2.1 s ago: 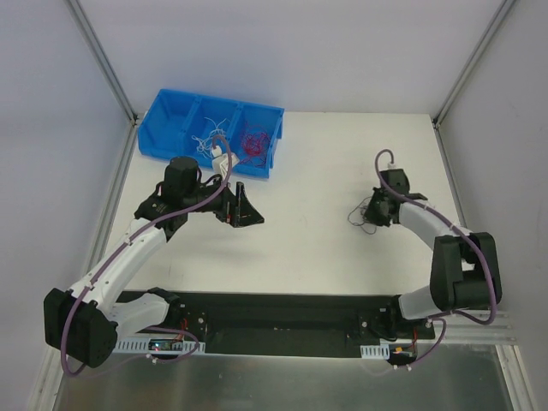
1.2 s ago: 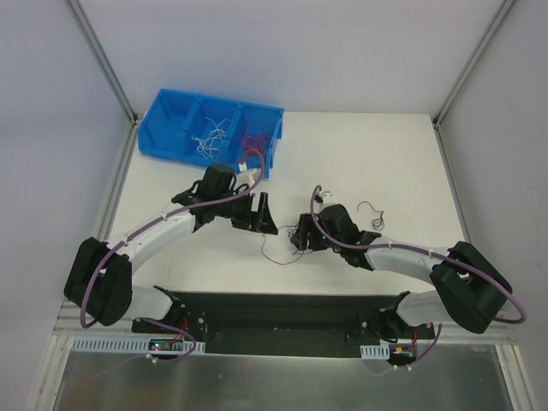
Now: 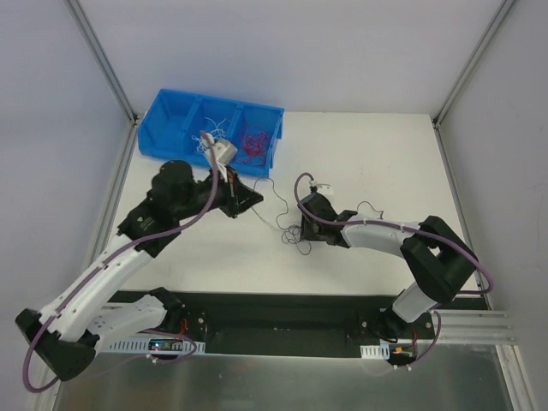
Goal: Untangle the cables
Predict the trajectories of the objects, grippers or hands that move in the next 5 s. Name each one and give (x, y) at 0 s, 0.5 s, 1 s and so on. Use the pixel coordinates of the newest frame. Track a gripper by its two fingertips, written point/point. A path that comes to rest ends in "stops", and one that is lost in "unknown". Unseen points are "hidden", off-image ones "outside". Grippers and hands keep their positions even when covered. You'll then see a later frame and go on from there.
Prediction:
thin dark cable: (277, 213) (264, 203) (225, 188) (189, 187) (232, 206) (238, 216) (243, 225) (242, 226) (231, 209) (201, 170) (159, 145)
robot's left gripper: (263, 195)/(263, 195) (231, 149)/(231, 149) (184, 111)/(185, 112) (166, 117)/(167, 117) (227, 195)/(228, 195) (223, 201)/(234, 202) (231, 207)/(254, 206) (246, 220)/(252, 221) (233, 203)/(233, 203) (185, 140)/(185, 140) (142, 97)/(142, 97)
robot's right gripper: (304, 232)/(313, 232) (306, 229)/(324, 232) (310, 227)/(333, 233) (331, 224)/(352, 236) (304, 224)/(328, 225) (302, 227)/(326, 227) stops

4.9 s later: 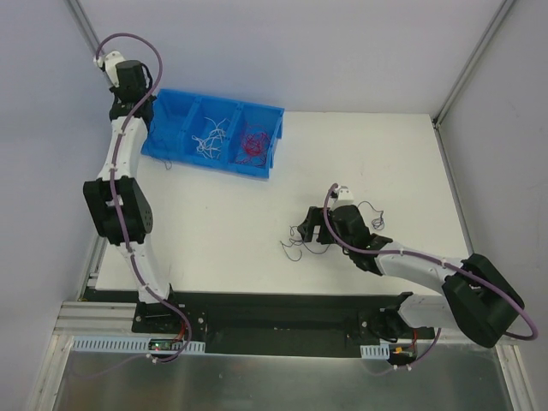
thin dark cable: (158, 146) (161, 142) (164, 139) (166, 138) (166, 137) (168, 134) stops
robot's left gripper: (140, 98)/(140, 97) (164, 117)/(165, 117) (154, 121)/(174, 109) (137, 159)/(148, 142) (151, 150)/(153, 147) (152, 136)/(152, 136) (155, 134)/(163, 122) (214, 184)/(231, 170) (264, 239)/(279, 238) (276, 250)/(289, 249) (282, 242)/(282, 242)
robot's right gripper: (299, 228)/(322, 226) (299, 227)/(321, 227) (299, 227)/(321, 227) (299, 227)/(321, 226) (299, 227)/(321, 226) (298, 228)/(320, 228) (298, 228)/(320, 228) (302, 225)/(324, 227) (304, 227)/(326, 228) (304, 227)/(326, 228) (300, 235)/(314, 236)

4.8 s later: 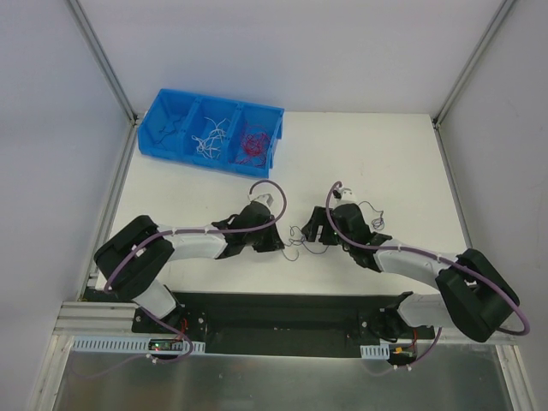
thin dark cable: (306, 243) (299, 241) (281, 217) (264, 194) (259, 212) (244, 216) (249, 220) (259, 221) (262, 222) (264, 218) (240, 181)
robot's left gripper: (283, 246)/(284, 245) (279, 236)/(279, 236) (255, 207)/(255, 207) (216, 175)/(216, 175) (227, 191)/(228, 191) (218, 205)/(219, 205) (226, 212)/(227, 212) (229, 215)/(249, 217) (238, 216)/(265, 224) (252, 224)/(256, 226) (228, 185)/(229, 185)
robot's right gripper: (303, 229)/(323, 231) (295, 237)/(301, 237) (298, 215)/(310, 218) (298, 203)/(313, 210) (278, 220)/(292, 217) (283, 216)/(298, 216) (288, 214)/(302, 215) (288, 214)/(302, 216) (289, 210)/(301, 214) stops

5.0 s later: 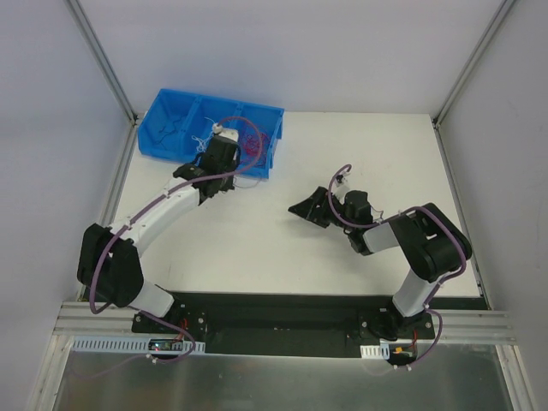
thin dark cable: (238, 178) hidden (168, 137) stops
thin dark cable: (372, 216) (372, 216) (372, 216) hidden hidden hidden (370, 214) (335, 219) (306, 228) (296, 231) (296, 229)
robot's left gripper: (222, 179)/(223, 180) (162, 117)/(163, 117) (158, 127)/(174, 117) (182, 137)/(200, 124) (253, 175)/(271, 176) (267, 183)/(283, 186) (269, 184)/(284, 188) (291, 199)/(301, 203) (308, 210)/(313, 216) (310, 218)/(311, 219) (308, 212)/(308, 213)
robot's right gripper: (290, 208)/(301, 213) (292, 208)/(304, 213) (291, 207)/(303, 212) (285, 216)/(302, 218) (349, 205)/(372, 217) (373, 229)/(390, 239) (376, 226)/(376, 226) (332, 229)/(332, 229) (309, 235)/(309, 235) (302, 238)/(302, 238) (303, 231)/(313, 231)

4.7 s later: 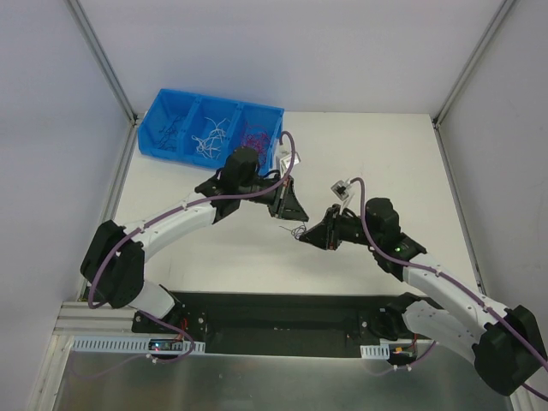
thin dark cable: (295, 231) (298, 228) (300, 227) (299, 228) (277, 222) (262, 224) (267, 236) (274, 247) (281, 260) stops
robot's left gripper: (310, 217)/(310, 217) (308, 212)/(308, 212) (308, 213)/(308, 213) (309, 214)/(309, 214) (266, 202)/(266, 202) (183, 204)/(184, 204) (246, 219)/(246, 219) (276, 224)/(285, 227) (279, 235)/(298, 242) (278, 247)/(297, 259) (280, 253)/(293, 259)
robot's right gripper: (300, 237)/(302, 236) (323, 223)/(332, 231) (303, 223)/(309, 238) (276, 226)/(276, 226) (294, 223)/(294, 223) (312, 216)/(312, 216) (288, 226)/(291, 225) (302, 227)/(322, 226) (313, 223)/(333, 224) stops

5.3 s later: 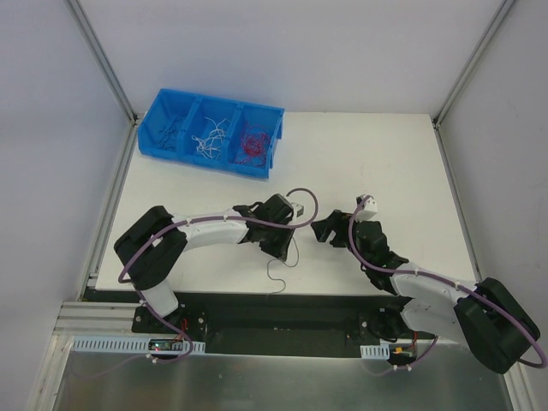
thin dark cable: (282, 262) (281, 263) (280, 268) (260, 244) (209, 164) (150, 111) hidden (149, 118) (152, 119) (160, 125) (167, 130)
robot's left gripper: (284, 258)/(287, 259) (281, 251)/(296, 261) (284, 260)/(293, 272) (279, 249)/(280, 250) (192, 150)/(193, 150) (155, 99)/(155, 98) (166, 102)/(167, 102) (147, 113)/(147, 113) (162, 110)/(162, 110) (170, 124)/(193, 121) (207, 148)/(231, 149)
robot's right gripper: (313, 223)/(331, 225) (312, 222)/(331, 224) (323, 225)/(341, 228) (328, 223)/(346, 227) (328, 224)/(346, 228) (329, 225)/(347, 229) (329, 224)/(346, 229) (327, 225)/(344, 231) (326, 225)/(343, 231) (323, 223)/(340, 228) (333, 222)/(354, 223)

